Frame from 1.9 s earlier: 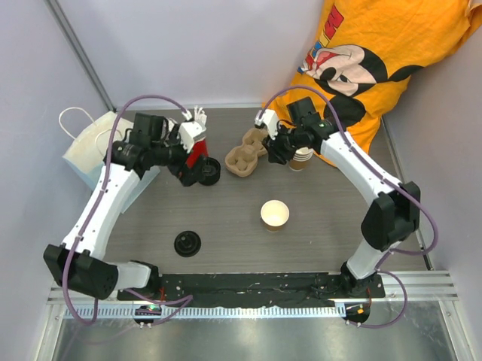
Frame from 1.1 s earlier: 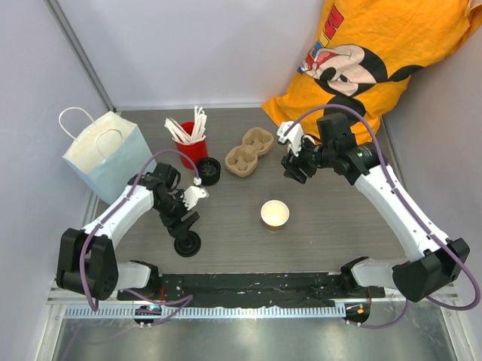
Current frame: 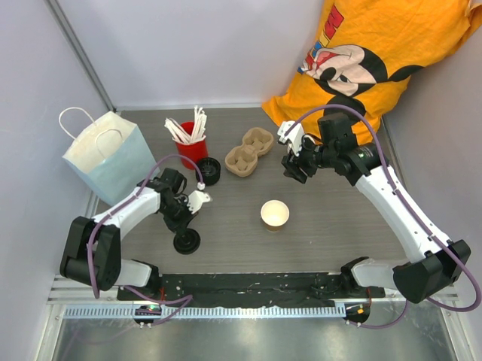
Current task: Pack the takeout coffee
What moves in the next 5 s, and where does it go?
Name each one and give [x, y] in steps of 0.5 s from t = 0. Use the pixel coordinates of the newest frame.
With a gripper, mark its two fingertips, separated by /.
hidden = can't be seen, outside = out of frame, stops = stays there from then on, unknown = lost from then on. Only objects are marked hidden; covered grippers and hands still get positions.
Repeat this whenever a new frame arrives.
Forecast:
black coffee lid: [187, 241] [210, 216] [243, 201] [262, 208] [274, 211] stops
robot's left gripper: [183, 233]/[183, 233] [196, 202]/[197, 202] [249, 189]/[249, 190] [271, 199]/[271, 200] [278, 201]/[278, 201] [279, 206]/[279, 206] [279, 206]/[278, 207] [279, 203]/[278, 204] [279, 199]/[278, 203] [284, 188]/[282, 205] [255, 163]/[265, 184]
robot's right gripper: [285, 173]/[291, 158] [303, 165]/[312, 151] [322, 189]/[337, 173] [331, 195]/[351, 181] [334, 193]/[355, 180] [334, 192]/[356, 179] [334, 192]/[356, 180] [334, 192]/[356, 179] [334, 192]/[356, 180] [334, 192]/[356, 180] [326, 191]/[344, 180]

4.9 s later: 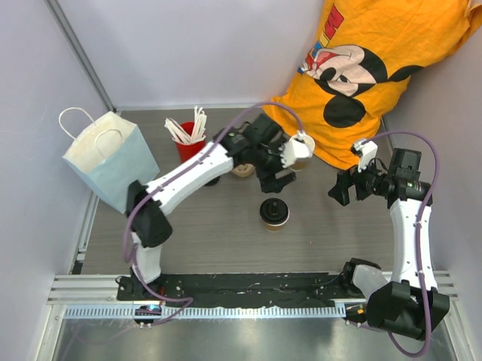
robot's left gripper: [275, 168]/[280, 191] [251, 183]/[262, 200] [261, 186]/[272, 200] [259, 200]/[270, 211] [264, 200]/[273, 211] [264, 201]/[274, 211] [265, 203]/[274, 213] [264, 201]/[273, 211] [257, 197]/[269, 207] [259, 201]/[271, 209] [260, 204]/[273, 211]
robot's right gripper: [330, 192]/[350, 180] [309, 195]/[322, 182] [305, 203]/[316, 193] [298, 207]/[309, 197] [297, 209]/[309, 198] [292, 214]/[303, 204] [290, 213]/[301, 203] [291, 213]/[303, 201] [295, 206]/[310, 193] [295, 201]/[308, 191] [294, 202]/[306, 191]

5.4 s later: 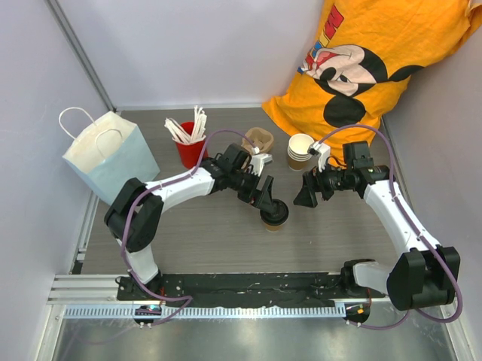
black coffee lid: [274, 212] [275, 209] [274, 203] [274, 200] [275, 199] [274, 199] [273, 199] [274, 198] [275, 197] [271, 198] [268, 200]
brown paper cup: [274, 215] [275, 212] [274, 207] [274, 204] [274, 204] [274, 203] [273, 203] [273, 202] [274, 202] [271, 202] [268, 204]
robot's left gripper: [260, 204]/[274, 210] [262, 203]/[273, 207] [261, 195]/[273, 198] [261, 193]/[273, 196] [261, 193]/[273, 196] [263, 193]/[274, 197] [264, 191]/[275, 195] [265, 190]/[276, 194] [267, 187]/[277, 192] [258, 186]/[272, 191] [253, 188]/[271, 195]
robot's right gripper: [294, 202]/[307, 190] [294, 201]/[306, 190] [288, 196]/[299, 190] [289, 197]/[295, 197] [288, 199]/[292, 200] [288, 197]/[289, 198] [286, 197]/[287, 198] [285, 198]/[287, 198] [287, 193]/[291, 195] [284, 195]/[289, 197] [281, 192]/[288, 192]

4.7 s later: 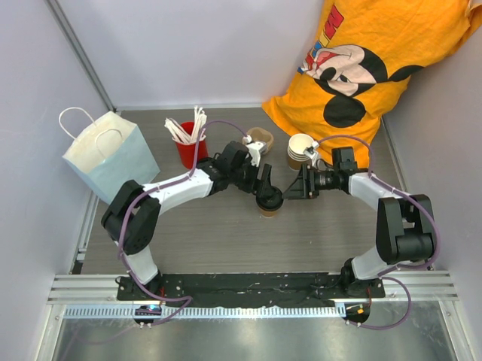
robot's left gripper: [256, 186]/[272, 193] [251, 188]/[269, 195] [247, 179]/[265, 185] [233, 188]/[251, 193] [234, 189]/[252, 194] [236, 192]/[254, 197] [239, 192]/[255, 196] [242, 191]/[256, 197] [243, 189]/[258, 196] [241, 187]/[258, 194] [245, 181]/[262, 189]
robot's right gripper: [283, 196]/[288, 197] [279, 193]/[287, 194] [277, 197]/[285, 197] [273, 195]/[282, 194] [268, 200]/[278, 199] stops

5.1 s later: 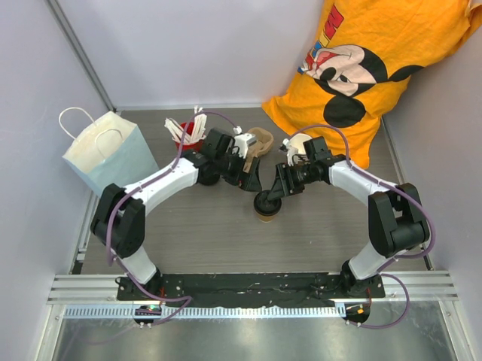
robot's left gripper: [245, 181]/[261, 190] [242, 205]/[255, 216] [234, 205]/[250, 212] [240, 204]/[256, 207] [241, 205]/[257, 207] [242, 208]/[258, 210] [242, 209]/[258, 212] [238, 212]/[255, 215] [242, 199]/[257, 203] [249, 192]/[264, 197] [253, 199]/[268, 206]
robot's right gripper: [268, 198]/[276, 197] [268, 198]/[276, 197] [268, 199]/[276, 197] [268, 199]/[276, 197] [268, 199]/[275, 197] [268, 199]/[275, 197] [268, 199]/[275, 197] [268, 199]/[274, 197] [268, 199]/[278, 196] [278, 188]/[286, 187] [281, 192]/[287, 192]

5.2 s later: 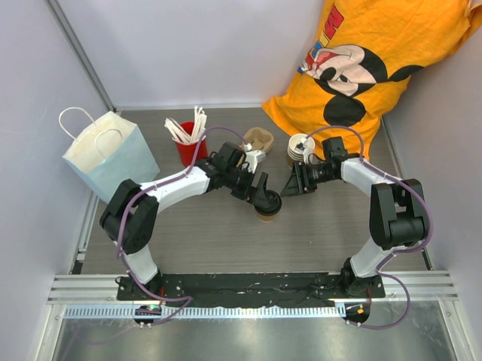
robot's left gripper: [253, 199]/[268, 205] [253, 199]/[268, 205] [254, 200]/[268, 206] [256, 192]/[271, 199] [251, 194]/[266, 202] [252, 194]/[265, 201] [252, 194]/[264, 201] [250, 196]/[263, 203] [248, 193]/[263, 202] [241, 176]/[258, 185] [216, 179]/[233, 188]
robot's right gripper: [281, 195]/[287, 195] [278, 197]/[284, 197] [277, 197]/[281, 197] [275, 193]/[281, 192] [275, 192]/[280, 191] [271, 192]/[276, 191] [272, 193]/[277, 191] [266, 194]/[272, 190] [268, 189]/[278, 182] [276, 191]/[285, 181] [274, 196]/[281, 186]

